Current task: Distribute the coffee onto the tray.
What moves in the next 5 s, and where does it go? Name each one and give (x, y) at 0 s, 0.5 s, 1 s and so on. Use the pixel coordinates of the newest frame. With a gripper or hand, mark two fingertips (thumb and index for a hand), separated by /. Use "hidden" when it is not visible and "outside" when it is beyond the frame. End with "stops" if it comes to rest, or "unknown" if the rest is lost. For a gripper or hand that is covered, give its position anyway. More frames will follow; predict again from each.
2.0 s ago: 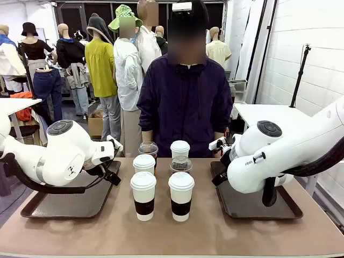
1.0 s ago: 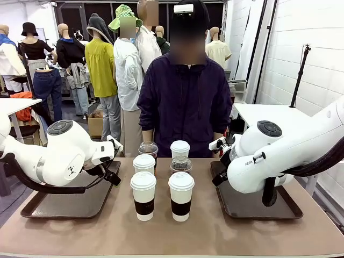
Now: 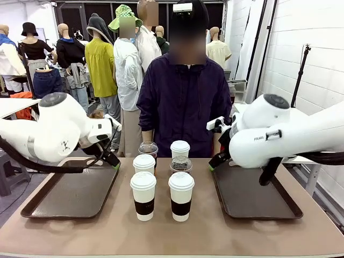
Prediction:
white paper coffee cup with black sleeve: (144, 196) (144, 196) (144, 196) (144, 196) (144, 196) (144, 196) (144, 196) (144, 196) (142, 196) (132, 189) (111, 170)
hand on the left: (150, 156)/(147, 161) (150, 156)/(147, 161) (150, 156)/(147, 161) (149, 156)/(147, 161) (148, 155)/(146, 160) (147, 153)/(144, 158) (137, 128)/(129, 128) (155, 156)/(141, 162) (156, 176)/(135, 188) (144, 169)/(121, 181) (122, 152)/(97, 161)
robot's left gripper: (119, 169)/(104, 160) (119, 160)/(103, 150) (120, 155)/(105, 145) (118, 142)/(105, 133) (118, 137)/(105, 130) stops
robot's right gripper: (226, 159)/(211, 168) (228, 150)/(214, 160) (228, 144)/(215, 154) (228, 134)/(218, 143) (228, 134)/(219, 143) (229, 134)/(219, 143) (229, 134)/(219, 143) (229, 134)/(220, 143) (229, 130)/(224, 140) (221, 145)/(220, 155) (220, 150)/(218, 160)

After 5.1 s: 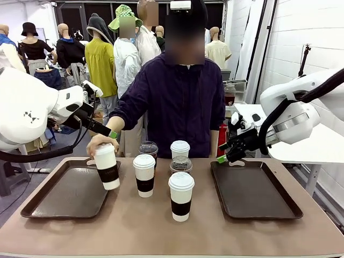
white paper coffee cup with black sleeve: (107, 167) (82, 153) (64, 164) (61, 166) stops
hand on the left: (118, 149)/(92, 157) (92, 137)/(68, 143) (75, 151)/(49, 154) (88, 151)/(66, 151) (126, 148)/(115, 148) (151, 150)/(148, 156) (148, 150)/(145, 156) (151, 150)/(146, 156) (148, 147)/(140, 152) (146, 144)/(133, 149) (144, 143)/(127, 147)
hand on the right: (210, 155)/(212, 160) (210, 155)/(212, 160) (210, 155)/(212, 160) (213, 154)/(215, 159) (216, 154)/(218, 159) (217, 154)/(219, 159) (215, 155)/(217, 160) (214, 155)/(216, 160) (211, 154)/(213, 160) (209, 153)/(211, 159) (207, 153)/(210, 159)
robot's right gripper: (220, 150)/(218, 160) (219, 151)/(218, 162) (213, 159)/(212, 170) (205, 168)/(206, 179) (201, 169)/(201, 180) (194, 172)/(195, 182) (191, 173)/(192, 183) (188, 173)/(189, 183) (185, 174)/(187, 184) (182, 176)/(183, 186) (180, 177)/(181, 186)

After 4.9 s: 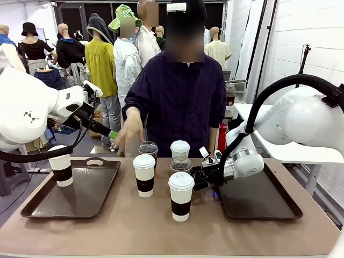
white paper coffee cup with black sleeve: (145, 175) (142, 173) (140, 171) (115, 173) (84, 176) (53, 178) (46, 181) stops
clear iced coffee cup with dome lid: (181, 176) (182, 175) (182, 173) (197, 172) (215, 171) (234, 170) (241, 179) (242, 187) stops
hand on the left: (144, 141)/(127, 146) (147, 148)/(127, 153) (150, 155)/(127, 159) (126, 159)/(102, 162) (95, 163)/(70, 163) (63, 166)/(38, 165) (56, 169)/(30, 167) (61, 163)/(30, 159) (127, 140)/(116, 141) (152, 149)/(148, 154) (153, 153)/(150, 159)
hand on the right: (207, 153)/(210, 159) (207, 152)/(210, 158) (207, 152)/(210, 158) (206, 152)/(208, 158) (205, 153)/(207, 159) (203, 153)/(205, 159) (203, 153)/(205, 159) (205, 153)/(207, 159) (210, 154)/(212, 160) (214, 155)/(216, 160) (215, 155)/(217, 160)
robot's right gripper: (180, 177)/(182, 187) (178, 177)/(179, 183) (179, 176)/(180, 181) (192, 167)/(193, 172) (213, 166)/(215, 172) (232, 169)/(234, 176) (239, 181)/(242, 188) (239, 188)/(242, 195) (239, 189)/(242, 196) (240, 188)/(245, 198) (245, 189)/(248, 198)

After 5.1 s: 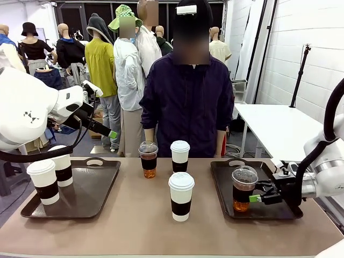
white paper coffee cup with black sleeve: (181, 196) (181, 196) (181, 196) (181, 196) (181, 196) (173, 181) (166, 165) (151, 153) (107, 151) (72, 151) (70, 155)
hand on the left: (153, 153)/(149, 159) (152, 153)/(148, 159) (141, 149)/(137, 155) (130, 145)/(125, 152) (119, 141)/(113, 148) (135, 138)/(126, 147) (152, 134)/(138, 145) (157, 132)/(139, 143) (115, 134)/(95, 139) (80, 138)/(60, 137) (85, 145)/(67, 142)
hand on the right: (215, 155)/(217, 160) (213, 155)/(215, 160) (211, 155)/(213, 160) (210, 154)/(212, 160) (208, 154)/(210, 160) (208, 153)/(210, 159) (207, 153)/(209, 158) (207, 152)/(209, 158) (209, 153)/(211, 159) (210, 153)/(212, 159) (212, 153)/(214, 159)
robot's right gripper: (247, 189)/(251, 199) (258, 192)/(260, 202) (257, 192)/(260, 202) (257, 191)/(260, 201) (259, 175)/(262, 185) (249, 159)/(252, 169) (240, 156)/(243, 165) (241, 156)/(244, 165) (241, 156)/(244, 165) (237, 153)/(240, 161) (226, 152)/(229, 161)

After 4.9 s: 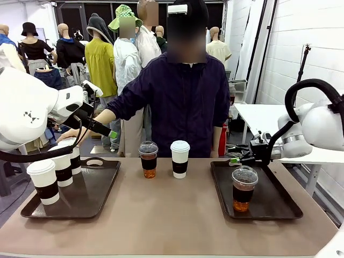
white paper coffee cup with black sleeve: (180, 159) (180, 159) (180, 159) (180, 159) (180, 159) (180, 159) (180, 159) (178, 137) (162, 123) (140, 134) (118, 146)
hand on the left: (78, 145)/(58, 142) (113, 145)/(104, 144) (129, 148)/(122, 149) (144, 150)/(140, 155) (143, 151)/(139, 156) (141, 150)/(137, 156) (140, 149)/(137, 156) (154, 134)/(150, 142) (168, 105)/(164, 111) (147, 119)/(138, 123) (126, 132)/(112, 135)
hand on the right: (211, 153)/(213, 159) (213, 153)/(216, 159) (212, 151)/(215, 156) (211, 148)/(214, 154) (205, 132)/(210, 141) (189, 152)/(187, 162) (185, 154)/(180, 162) (184, 133)/(178, 138) (166, 120)/(159, 125) (180, 129)/(176, 134) (194, 138)/(194, 143)
robot's right gripper: (229, 152)/(231, 161) (218, 150)/(223, 159) (214, 150)/(218, 158) (210, 151)/(214, 158) (210, 151)/(214, 159) (210, 151)/(214, 159) (210, 151)/(214, 159) (210, 151)/(214, 159) (210, 151)/(214, 159) (210, 151)/(214, 159) (206, 150)/(210, 158)

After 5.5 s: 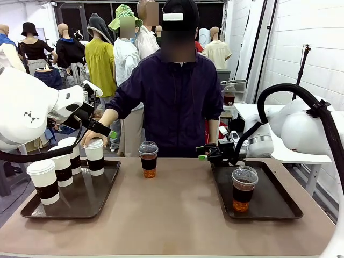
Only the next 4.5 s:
hand on the left: (105, 146)/(86, 147) (120, 145)/(107, 149) (135, 145)/(128, 150) (145, 145)/(142, 151) (146, 143)/(143, 150) (147, 142)/(145, 148) outside outside outside outside
hand on the right: (209, 146)/(211, 152) (212, 147)/(214, 153) (215, 147)/(217, 153) (217, 147)/(219, 153) outside outside outside outside outside outside
robot's right gripper: (196, 150)/(199, 158) (192, 152)/(195, 160) (193, 152)/(195, 160) (186, 151)/(187, 158) (179, 151)/(179, 158) (170, 152)/(170, 160) (168, 152)/(168, 160) (166, 153)/(166, 161) (161, 154)/(161, 162) (157, 155)/(157, 163)

